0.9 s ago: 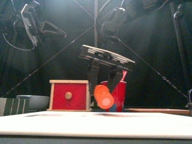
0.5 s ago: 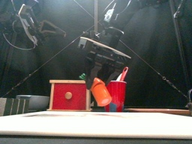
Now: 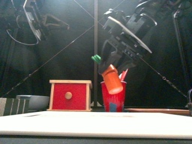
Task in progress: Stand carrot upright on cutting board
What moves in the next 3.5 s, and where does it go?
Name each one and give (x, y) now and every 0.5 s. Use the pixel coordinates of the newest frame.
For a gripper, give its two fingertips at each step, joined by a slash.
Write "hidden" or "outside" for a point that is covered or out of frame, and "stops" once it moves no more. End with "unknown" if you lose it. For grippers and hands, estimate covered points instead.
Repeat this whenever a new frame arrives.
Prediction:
orange toy carrot with green leaves: (109, 76) (107, 81) (105, 86) (104, 91) (105, 91) (106, 90) (106, 89) (107, 89)
left gripper: (68, 29)/(69, 26) (70, 32)/(71, 29) (72, 34)/(73, 32) (74, 37)/(75, 35) (73, 38)/(75, 36) (73, 39)/(74, 37) stops
right gripper: (100, 74)/(109, 73) (98, 80)/(107, 79) (97, 85)/(104, 85) (95, 91)/(101, 90) (96, 92)/(101, 91) (97, 92)/(102, 91) (101, 97)/(103, 93) (98, 95)/(103, 93)

